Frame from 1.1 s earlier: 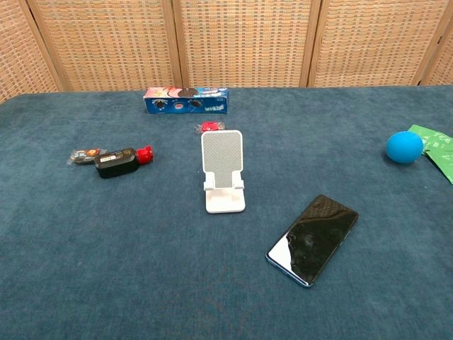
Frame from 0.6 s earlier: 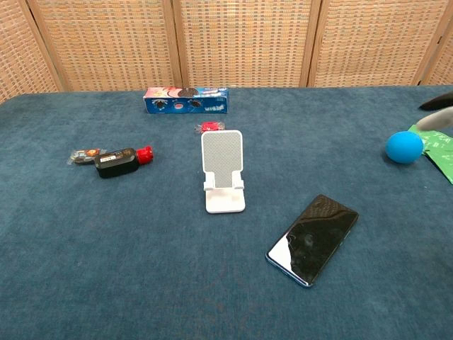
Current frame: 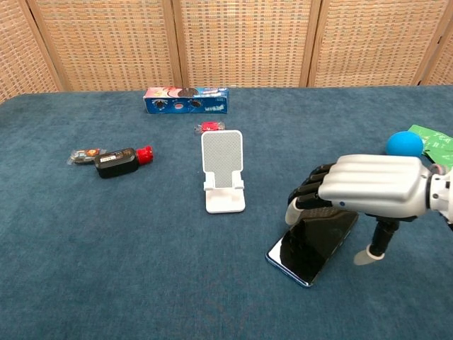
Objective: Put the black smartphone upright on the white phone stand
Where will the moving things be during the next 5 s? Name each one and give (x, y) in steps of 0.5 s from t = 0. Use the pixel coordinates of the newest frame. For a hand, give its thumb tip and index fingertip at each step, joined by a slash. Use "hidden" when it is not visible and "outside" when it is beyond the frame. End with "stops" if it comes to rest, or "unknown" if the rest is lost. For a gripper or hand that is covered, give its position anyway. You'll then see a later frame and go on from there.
black smartphone: (313, 239) (313, 239) (318, 242) (311, 212) (294, 159) (248, 120) (224, 108) (224, 116) (224, 133) stops
silver five-fingered robot hand: (357, 261)/(290, 221) (343, 263)/(277, 230) (343, 266)/(282, 237) (334, 239)/(274, 214) (319, 192)/(256, 170) (272, 150)/(206, 140) (243, 142)/(180, 144) (245, 152)/(186, 156) (248, 168)/(185, 173) (257, 165)/(167, 165) (278, 129)/(184, 104)

